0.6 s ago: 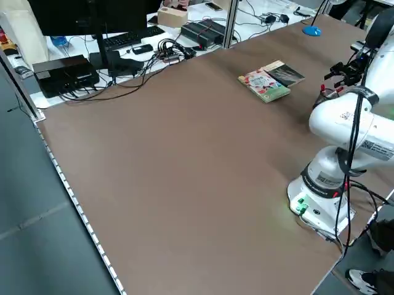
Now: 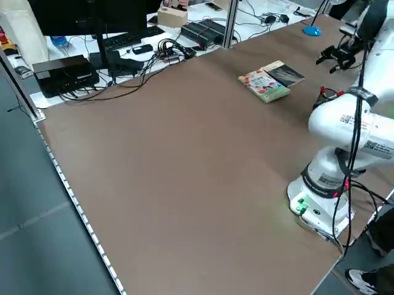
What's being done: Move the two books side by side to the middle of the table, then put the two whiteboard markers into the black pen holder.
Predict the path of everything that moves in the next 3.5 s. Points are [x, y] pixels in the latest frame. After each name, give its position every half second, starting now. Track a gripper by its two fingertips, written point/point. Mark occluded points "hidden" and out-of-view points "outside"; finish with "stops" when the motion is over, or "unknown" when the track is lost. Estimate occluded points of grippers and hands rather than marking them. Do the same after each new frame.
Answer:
black robot gripper: [317, 63]/[331, 73] [302, 44]/[316, 50] [285, 30]/[298, 33] [265, 22]/[276, 23] [246, 15]/[255, 12] [226, 11]/[235, 6] [207, 12]/[221, 6] [201, 12]/[216, 6]

